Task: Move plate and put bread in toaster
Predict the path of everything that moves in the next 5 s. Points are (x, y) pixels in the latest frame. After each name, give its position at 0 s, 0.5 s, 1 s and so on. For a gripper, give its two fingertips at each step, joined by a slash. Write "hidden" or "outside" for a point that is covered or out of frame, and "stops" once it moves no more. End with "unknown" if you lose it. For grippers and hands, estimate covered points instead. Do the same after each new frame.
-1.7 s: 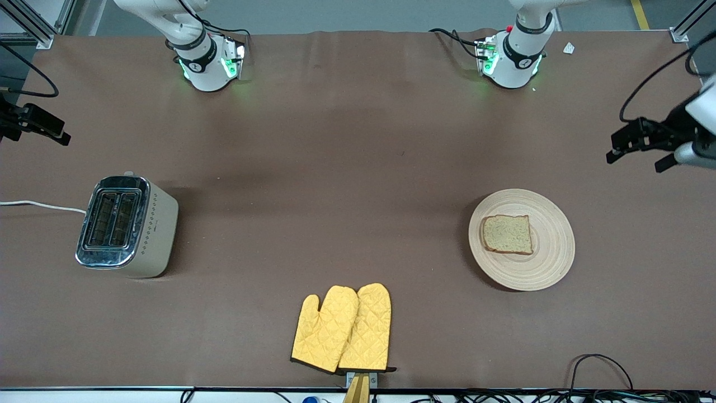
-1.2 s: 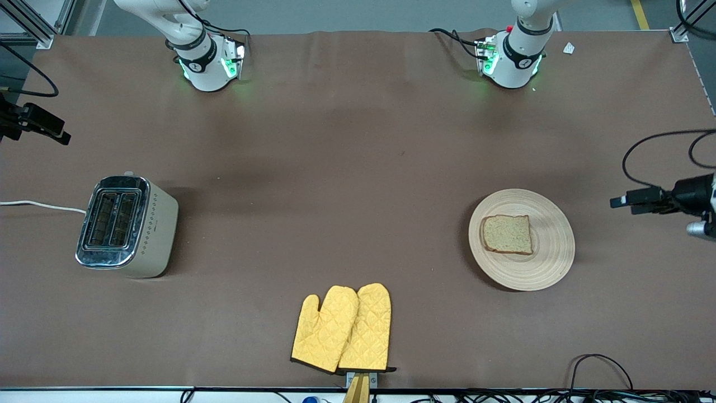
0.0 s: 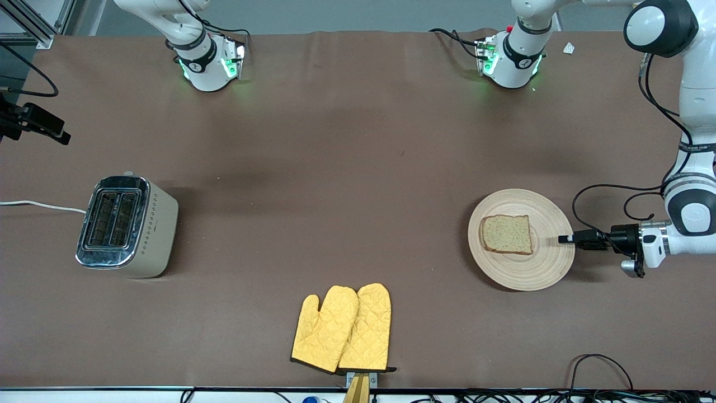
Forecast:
round wooden plate: (521, 240) (488, 242) (441, 245) (342, 246) (314, 237) (287, 228) (281, 226) stops
slice of bread: (507, 234) (474, 236) (427, 239) (329, 241) (302, 232) (275, 224) (270, 222) (270, 222) (270, 222) (270, 222) (250, 218)
robot's left gripper: (560, 240)/(565, 244) (553, 244)/(553, 246) (488, 257)/(489, 258) (372, 246)/(374, 247) (321, 228)/(323, 228) (324, 237)/(334, 239) (395, 254)/(414, 257) (482, 266)/(504, 281) (580, 249)/(619, 269) (615, 202)/(667, 216) (610, 167)/(662, 168)
robot's right gripper: (22, 137)/(67, 141) (21, 137)/(67, 141) (42, 143)/(85, 146) (121, 194)/(157, 197) (158, 210)/(189, 216) (216, 210)/(244, 217) (234, 216)/(253, 220) (237, 216)/(251, 219) (238, 216)/(252, 219) (242, 216)/(256, 219) (249, 218)/(252, 218)

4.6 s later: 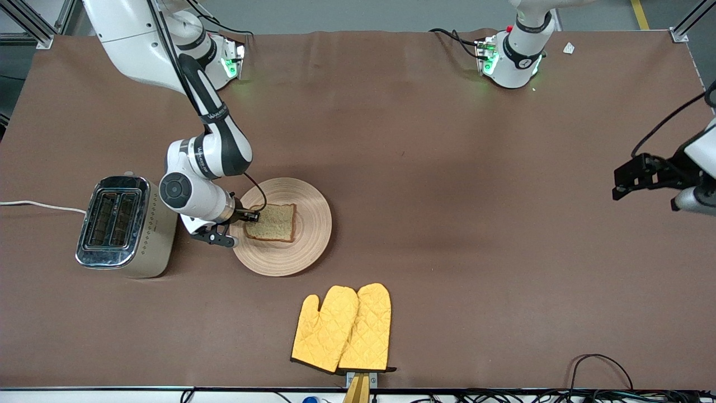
slice of bread: (270, 222) (246, 218) (221, 214) (155, 223) (111, 226) (101, 223) (102, 220) (100, 218) (109, 221) stops
robot's left gripper: (617, 196)/(670, 206) (606, 163)/(657, 164) (585, 144)/(633, 143) (594, 151)/(641, 148) stops
robot's right gripper: (243, 216)/(256, 219) (250, 218)/(252, 218) (198, 207)/(201, 207) (126, 205)/(129, 206) (98, 209)/(101, 210) (91, 204)/(93, 205) (92, 202)/(94, 203) (90, 202)/(92, 203) (81, 203)/(102, 213) (87, 203)/(126, 222) (47, 182)/(83, 197)

